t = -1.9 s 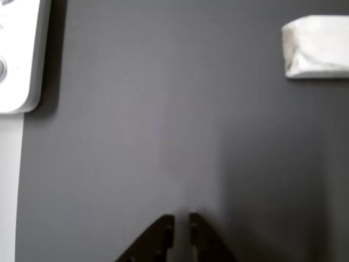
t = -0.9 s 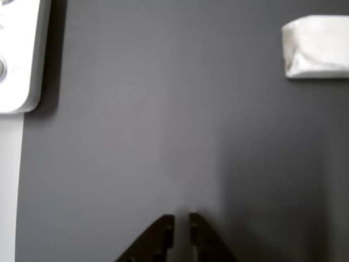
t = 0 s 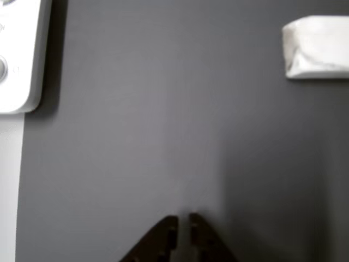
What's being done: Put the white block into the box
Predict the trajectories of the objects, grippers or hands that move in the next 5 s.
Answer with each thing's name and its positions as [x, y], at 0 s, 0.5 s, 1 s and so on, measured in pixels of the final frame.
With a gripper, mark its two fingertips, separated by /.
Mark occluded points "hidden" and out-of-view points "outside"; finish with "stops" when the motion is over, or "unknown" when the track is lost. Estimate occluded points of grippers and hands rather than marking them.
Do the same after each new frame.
white block: [333, 47] [290, 74] [227, 99] [191, 123] [182, 148] [174, 173] [170, 175] [177, 159] [170, 157] [156, 149] [142, 142]

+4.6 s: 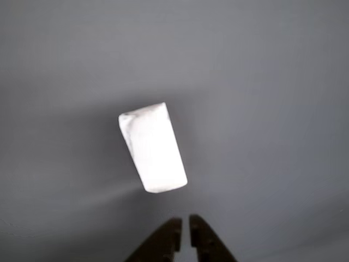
white block: [153, 147] [139, 140] [139, 140] [124, 157] [127, 172] [133, 180] [134, 190] [129, 213] [131, 218] [135, 216] [140, 212]
black gripper: [178, 219]/[193, 216] [177, 218]/[193, 216] [104, 213]/[192, 214] [52, 222]/[192, 214] [52, 222]/[193, 214] [56, 221]/[193, 214] [57, 221]/[193, 214] [62, 220]/[193, 214] [63, 219]/[193, 214] [66, 219]/[193, 214] [88, 215]/[193, 213]

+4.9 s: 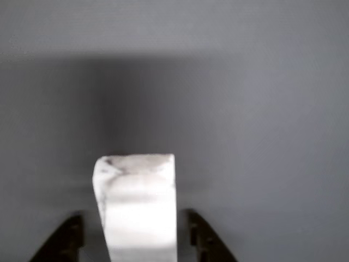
white block: [136, 212] [153, 213] [159, 212] stops
black gripper: [80, 216]/[193, 213] [115, 212]/[194, 213] [122, 212]/[196, 214] stops

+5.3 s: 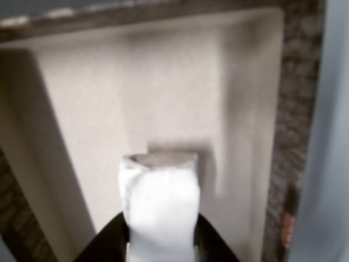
white block: [160, 212] [155, 205] [150, 196] [147, 178] hidden hidden hidden hidden hidden hidden hidden
black gripper: [123, 212]/[197, 213] [107, 214]/[195, 213] [87, 215]/[193, 213] [77, 216]/[193, 213] [99, 217]/[193, 214] [143, 217]/[193, 214] [178, 218]/[193, 214] stops

